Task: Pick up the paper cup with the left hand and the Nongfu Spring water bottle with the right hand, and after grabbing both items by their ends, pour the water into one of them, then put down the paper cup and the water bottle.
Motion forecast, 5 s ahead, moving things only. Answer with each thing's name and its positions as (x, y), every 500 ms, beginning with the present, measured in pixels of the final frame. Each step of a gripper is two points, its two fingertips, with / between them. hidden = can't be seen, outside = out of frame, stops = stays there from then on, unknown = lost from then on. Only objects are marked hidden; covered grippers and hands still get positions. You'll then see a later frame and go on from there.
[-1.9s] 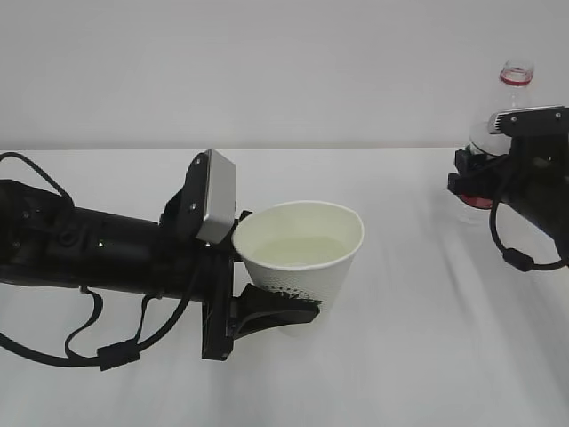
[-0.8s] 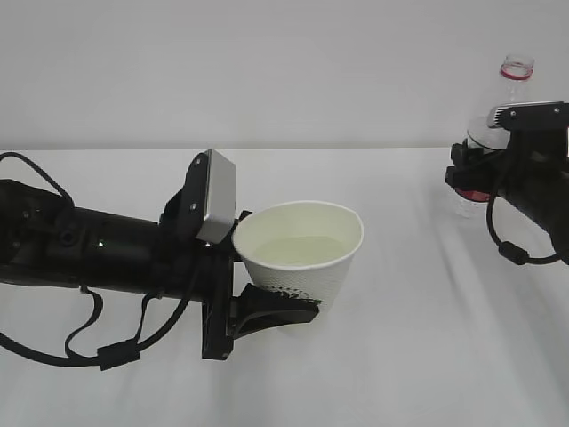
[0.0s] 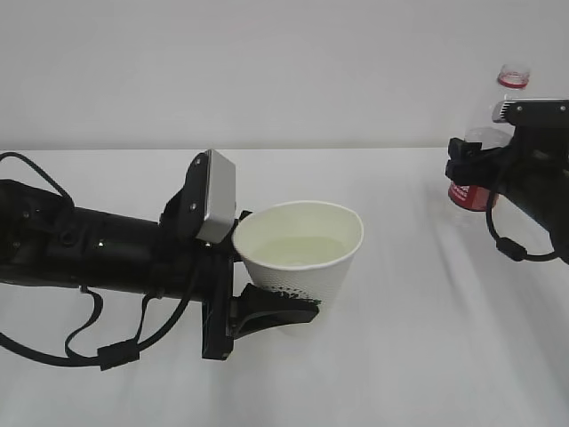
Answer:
white paper cup: (299, 265) (299, 265) (298, 259) (298, 256) (298, 256) (298, 256) (297, 250) (295, 235) (293, 220) (282, 192) (271, 177)
robot's left gripper: (305, 260)/(311, 306) (305, 260)/(311, 306) (304, 253)/(313, 297) (304, 253)/(313, 297) (304, 253)/(313, 297) (304, 253)/(313, 297) (304, 253)/(313, 297) (304, 253)/(313, 296) (299, 223)/(314, 261) (286, 193)/(307, 223) (272, 183)/(295, 211)
robot's right gripper: (457, 151)/(502, 149) (458, 145)/(504, 143) (471, 102)/(520, 100) (480, 97)/(530, 95) (488, 103)/(541, 98) (511, 118)/(567, 112) (516, 112)/outside stops

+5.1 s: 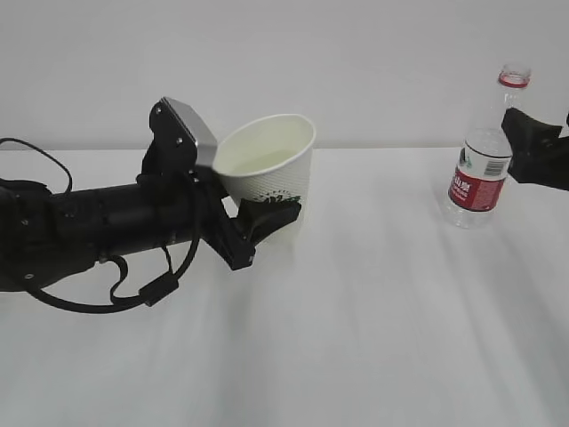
white paper cup: (269, 174) (223, 150) (176, 132) (131, 121) (86, 112) (64, 112) (42, 108) (22, 111) (21, 135) (37, 167) (37, 177)
robot's left gripper: (268, 179)/(293, 206) (223, 156)/(249, 176) (177, 141)/(205, 156) (132, 131)/(161, 141) (84, 122)/(116, 129) (64, 124)/(96, 129) (40, 121)/(74, 123) (7, 121)/(41, 122) (19, 157)/(51, 158) (32, 183)/(63, 183) (31, 187)/(62, 187)

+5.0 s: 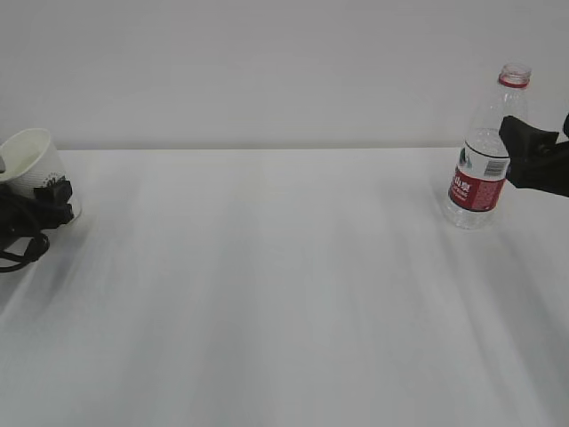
robot's left gripper: (31, 188)/(62, 187) (31, 188)/(62, 187) (22, 189)/(69, 187) (21, 204)/(69, 202) (6, 211)/(56, 209) outside/(35, 189) outside/(23, 155) outside/(0, 126) outside outside outside
robot's right gripper: (509, 129)/(564, 124) (509, 130)/(564, 124) (509, 130)/(564, 124) (509, 130)/(564, 124) (509, 130)/(564, 124) (509, 130)/(564, 124) (518, 115)/outside (528, 106)/outside (540, 115)/outside (545, 122)/outside (559, 118)/outside

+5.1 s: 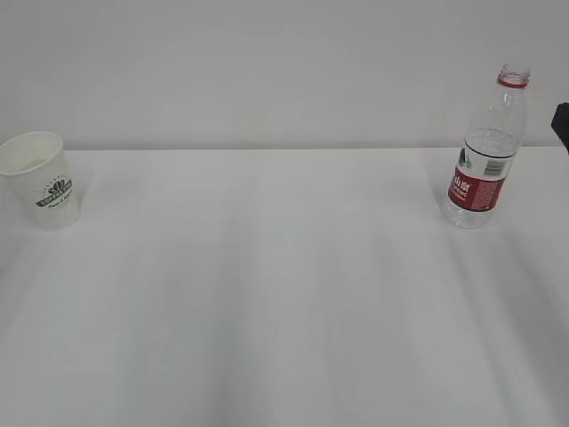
robot's right gripper: (562, 119)/outside outside outside outside outside outside outside outside outside outside outside

